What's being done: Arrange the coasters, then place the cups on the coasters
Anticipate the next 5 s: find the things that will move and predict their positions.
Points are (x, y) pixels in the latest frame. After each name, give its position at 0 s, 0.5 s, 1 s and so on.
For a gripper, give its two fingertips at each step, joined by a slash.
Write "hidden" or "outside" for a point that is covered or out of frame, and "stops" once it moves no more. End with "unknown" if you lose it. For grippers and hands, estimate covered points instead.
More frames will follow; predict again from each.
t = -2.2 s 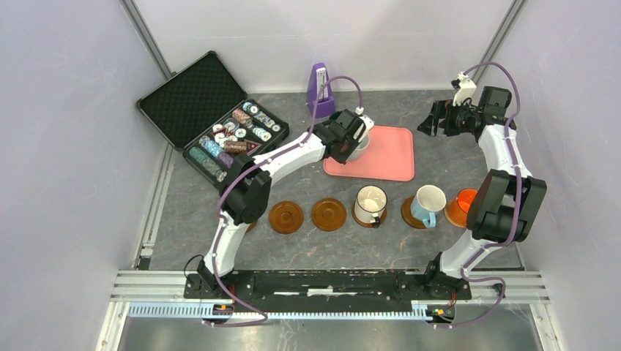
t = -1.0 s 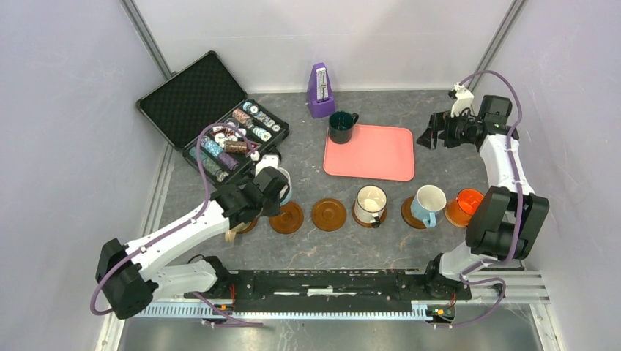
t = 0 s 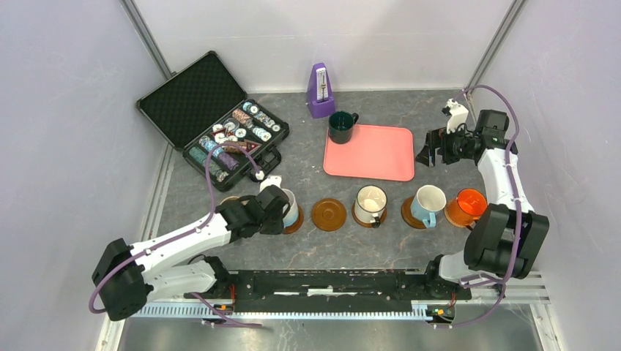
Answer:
robot's left gripper: (278, 225)/(282, 225) (275, 225)/(290, 226) (280, 230)/(295, 233) (274, 224)/(296, 232) (280, 190)/(302, 199) (288, 174)/(308, 180) (287, 171)/(307, 176) (286, 167)/(306, 172) (286, 166)/(306, 171) (286, 160)/(306, 165) (285, 154)/(305, 159)
robot's right gripper: (417, 158)/(437, 151) (416, 160)/(437, 153) (416, 162)/(437, 156) (409, 158)/(429, 148) (390, 123)/(396, 99) (364, 127)/(361, 103) (358, 130)/(353, 107) (357, 134)/(352, 112) (356, 136)/(354, 120) (355, 135)/(357, 123) (353, 133)/(354, 125)

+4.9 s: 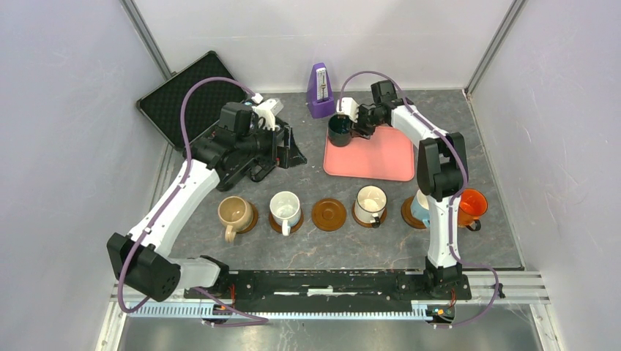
dark green mug: (341, 131) (342, 133) (340, 144) (334, 160) (330, 178) (328, 204) stops
robot's left gripper: (285, 155)/(306, 160) (283, 150)/(304, 155) (278, 151)/(299, 155) (265, 147)/(289, 149) (261, 147)/(285, 149) (258, 152)/(283, 154) (255, 153)/(280, 156) (253, 155)/(278, 157) (250, 156)/(275, 157) stops
robot's right gripper: (353, 135)/(354, 125) (355, 133)/(355, 132) (358, 135)/(359, 133) (358, 140)/(360, 138) (343, 192)/(344, 190) (342, 213)/(344, 210) (341, 212)/(343, 210) (342, 215)/(344, 213) (342, 218)/(346, 214) (336, 225)/(345, 213) (341, 229)/(348, 217)

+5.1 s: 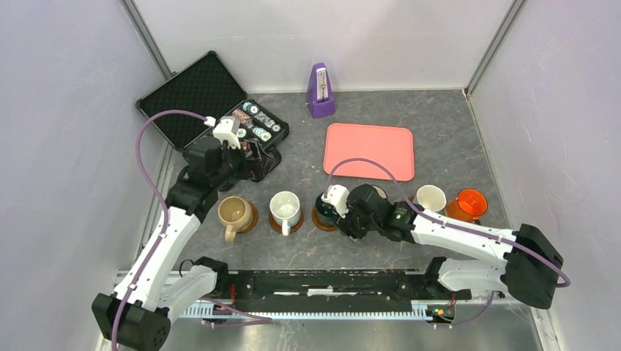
robot's left gripper: (248, 159)/(273, 159) (248, 159)/(272, 159) (248, 160)/(273, 161) (249, 161)/(274, 162) (249, 162)/(274, 162) (248, 164)/(272, 164) (248, 144)/(274, 148) (249, 127)/(274, 132) (218, 145)/(243, 143) (213, 141)/(239, 140) (211, 141)/(238, 140)
robot's right gripper: (341, 233)/(347, 220) (333, 238)/(338, 225) (332, 237)/(337, 221) (336, 227)/(338, 222) (329, 227)/(331, 224) (328, 225)/(330, 217) (337, 180)/(351, 158) (382, 132)/(402, 114) (420, 142)/(440, 129) (410, 152)/(422, 146) (409, 152)/(411, 151)

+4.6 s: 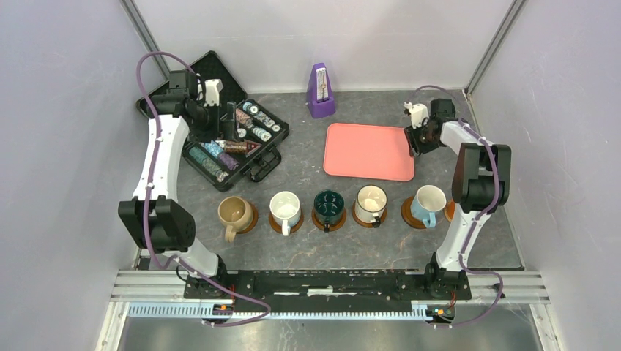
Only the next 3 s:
pink tray: (369, 152) (361, 156) (356, 161) (352, 163) stops
robot's left gripper: (212, 140)/(238, 140) (211, 141)/(238, 140) (211, 142)/(237, 141) (210, 142)/(237, 141) (210, 142)/(237, 141) (205, 127)/(233, 127) (202, 129)/(230, 129)
robot's right gripper: (411, 154)/(420, 150) (406, 152)/(409, 151) (394, 152)/(394, 152) (394, 157)/(394, 157) (388, 157)/(395, 158) (388, 146)/(411, 147) (423, 125)/(446, 113)

